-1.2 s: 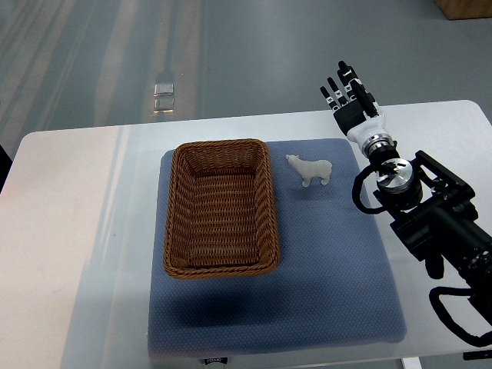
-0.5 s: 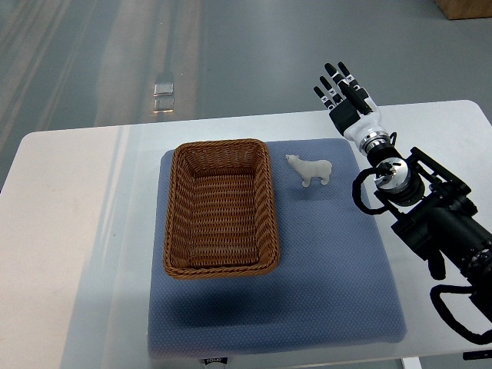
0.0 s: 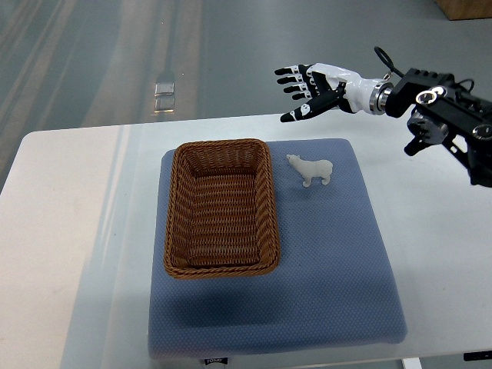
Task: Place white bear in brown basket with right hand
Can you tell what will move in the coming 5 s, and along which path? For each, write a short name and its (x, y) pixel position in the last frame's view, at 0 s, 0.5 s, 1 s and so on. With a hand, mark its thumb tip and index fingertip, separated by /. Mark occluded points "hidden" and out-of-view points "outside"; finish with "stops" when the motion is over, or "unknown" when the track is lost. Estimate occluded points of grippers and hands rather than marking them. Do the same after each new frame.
white toy bear: (311, 170) (311, 170) (311, 170) (311, 169) (311, 168) (330, 94) (300, 79) (205, 142) (200, 181) (211, 193) (214, 199)
white and black robot hand: (282, 118)/(276, 72) (311, 152)/(290, 109) (308, 169)/(292, 130) (307, 179)/(296, 147) (307, 180)/(303, 155) (324, 109)/(322, 79) (294, 94)/(292, 62) (201, 156)/(196, 126) (196, 195)/(191, 167) (209, 206)/(199, 179) (216, 197)/(197, 167)

